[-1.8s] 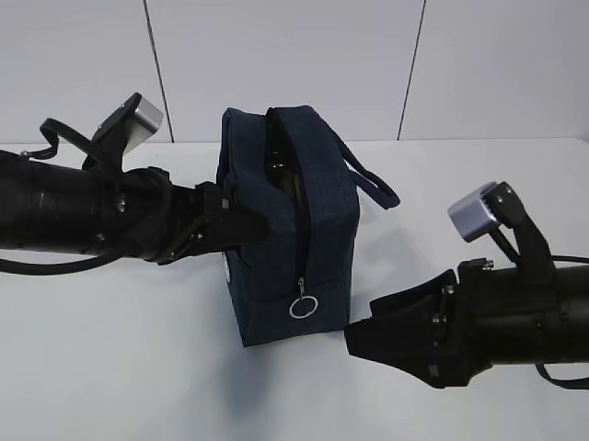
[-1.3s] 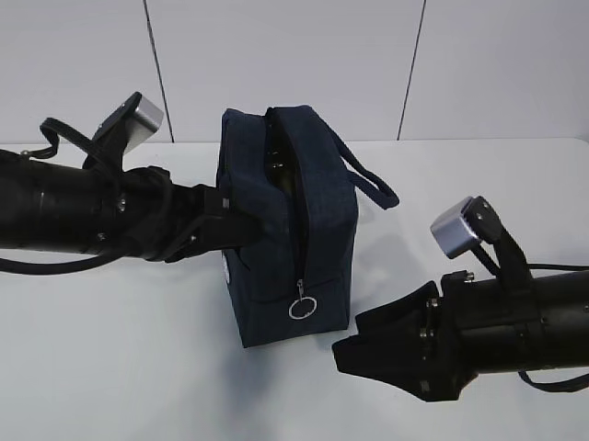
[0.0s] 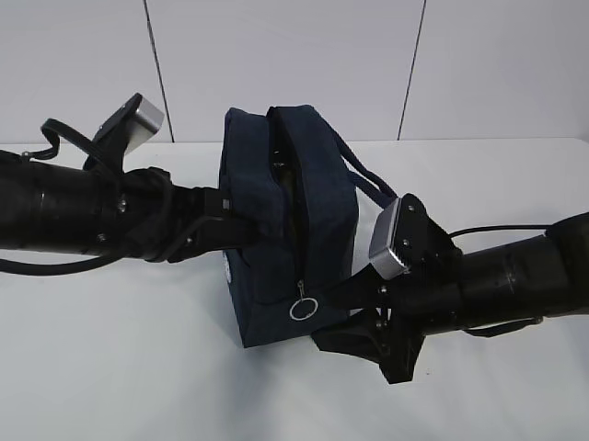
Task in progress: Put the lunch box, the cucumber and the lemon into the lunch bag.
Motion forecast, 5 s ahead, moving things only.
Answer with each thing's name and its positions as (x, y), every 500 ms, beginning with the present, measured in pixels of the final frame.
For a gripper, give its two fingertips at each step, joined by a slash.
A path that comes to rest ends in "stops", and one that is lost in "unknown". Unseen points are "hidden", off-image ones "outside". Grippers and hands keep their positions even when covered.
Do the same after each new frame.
robot's right gripper: (317, 342)/(327, 305) (309, 343)/(318, 307) (297, 341)/(305, 303) (298, 342)/(306, 305) (297, 356)/(305, 320) (293, 354)/(301, 318) (289, 340)/(297, 305) (285, 345)/(293, 310) (283, 360)/(290, 327) (276, 342)/(282, 312) (275, 342)/(281, 313)

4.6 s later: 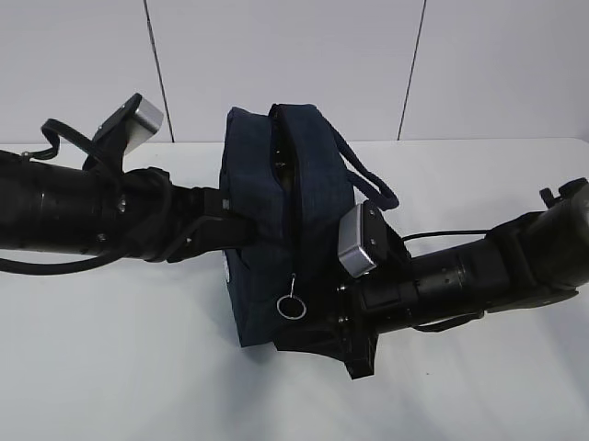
robot's right gripper: (275, 339)/(281, 310) (275, 342)/(281, 313) (275, 337)/(280, 317) (281, 328)/(281, 327) (282, 328)/(282, 327) (295, 329)/(295, 328) (314, 323)/(314, 323) (325, 308)/(325, 307) (327, 270)/(327, 269) (317, 253)/(317, 252) (315, 227)/(315, 226)

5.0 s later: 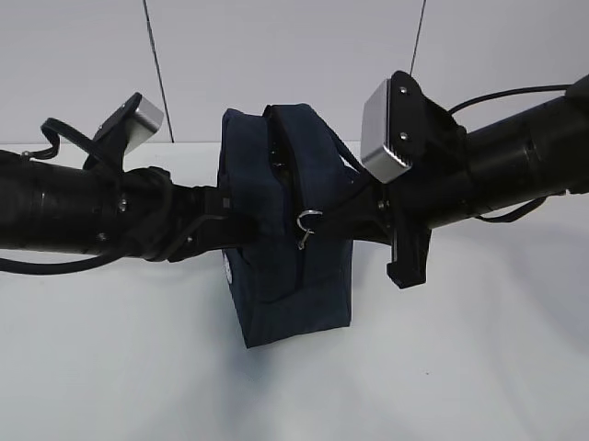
robot's left gripper: (254, 228)/(254, 228) (256, 226)/(256, 226) (261, 225)/(261, 225) (266, 228)/(266, 228) (266, 231)/(270, 230) (249, 237)/(280, 235) (249, 252)/(286, 276) (251, 263)/(257, 266) (253, 263)/(253, 263) stops
robot's right gripper: (316, 230)/(316, 229) (307, 184)/(307, 183) (291, 175)/(291, 174) (292, 171)/(293, 170) (296, 178)/(297, 178) (297, 185)/(297, 184) (294, 191)/(294, 191) (291, 198)/(291, 197) (289, 190)/(289, 189) (282, 157)/(282, 156) (280, 155)/(280, 154)

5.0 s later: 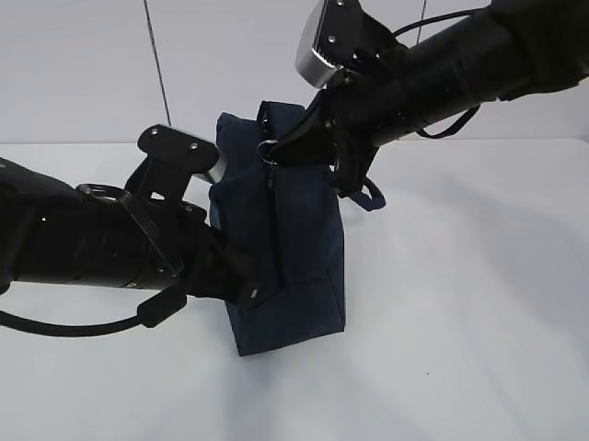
navy lunch bag: (278, 228) (275, 232) (273, 234) (272, 235) (271, 234) (269, 232) (268, 231) (267, 232) (254, 235) (237, 240) (233, 232)
robot's left gripper: (252, 261)/(253, 261) (239, 273)/(239, 274) (238, 275)/(238, 276) (238, 275)/(238, 275) (237, 274)/(237, 275) (231, 269)/(231, 270) (221, 262)/(237, 270) (227, 241)/(268, 255) (214, 246)/(259, 262) (206, 256)/(249, 266) (199, 226)/(241, 242)
robot's right gripper: (280, 155)/(280, 154) (274, 159)/(274, 158) (267, 152)/(267, 151) (270, 131)/(270, 131) (272, 123)/(272, 123) (251, 112)/(251, 111) (264, 128)/(265, 128) (259, 130)/(259, 130) (228, 122)/(229, 121) (190, 122)/(190, 121) (192, 99)/(192, 98)

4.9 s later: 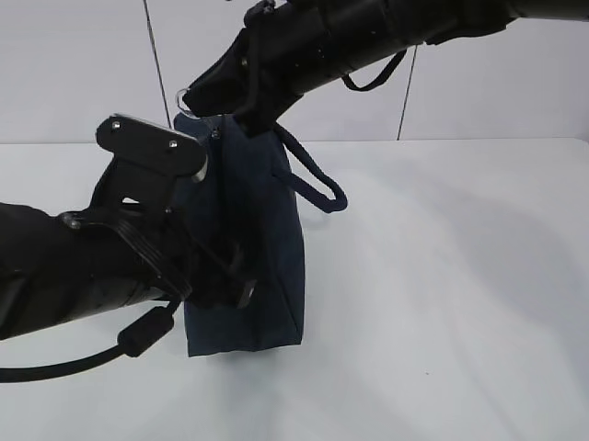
navy lunch bag: (237, 233) (213, 225) (212, 224) (212, 223) (212, 222) (212, 222) (212, 222) (212, 221) (212, 217) (218, 211) (223, 209)
robot's left gripper: (207, 234)/(248, 250) (147, 196)/(190, 208) (141, 191)/(182, 201) (158, 217)/(196, 232) (158, 212)/(196, 228) (201, 220)/(238, 237) (211, 220)/(219, 223) (215, 219)/(216, 219) (204, 216)/(204, 216) (190, 215)/(190, 215) (187, 215)/(187, 215)
robot's right gripper: (193, 102)/(193, 101) (188, 90)/(189, 90) (189, 100)/(189, 99) (186, 104)/(187, 104) (183, 103)/(184, 102) (177, 100)/(178, 100) (177, 100)/(177, 100) (185, 95)/(186, 94) (194, 86)/(195, 86) (225, 77)/(225, 77) (274, 77)/(275, 77)

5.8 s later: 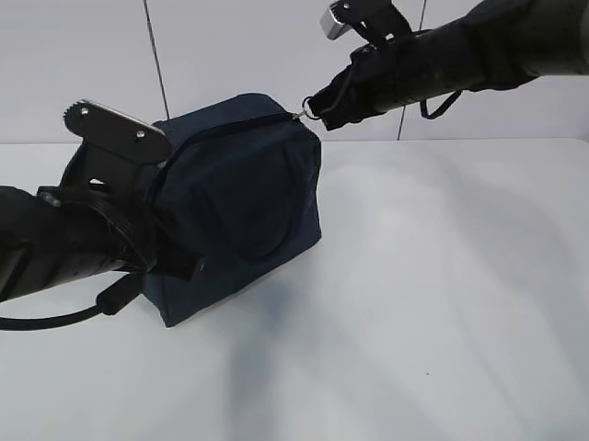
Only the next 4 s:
navy lunch bag: (231, 206) (230, 203) (215, 202) (207, 206) (215, 213) stops
robot's left gripper: (173, 219)/(174, 219) (165, 215)/(165, 215) (138, 195)/(139, 195) (121, 185)/(124, 187) (125, 175)/(156, 195) (188, 158)/(208, 197) (252, 183)/(255, 224) (254, 181)/(252, 216) (251, 192)/(251, 192)
robot's right gripper: (318, 107)/(318, 107) (333, 115)/(334, 115) (320, 159)/(320, 159) (318, 172)/(318, 171) (302, 174)/(302, 174) (300, 173)/(300, 173) (300, 173)/(300, 172) (300, 172)/(300, 172) (308, 154)/(309, 154)

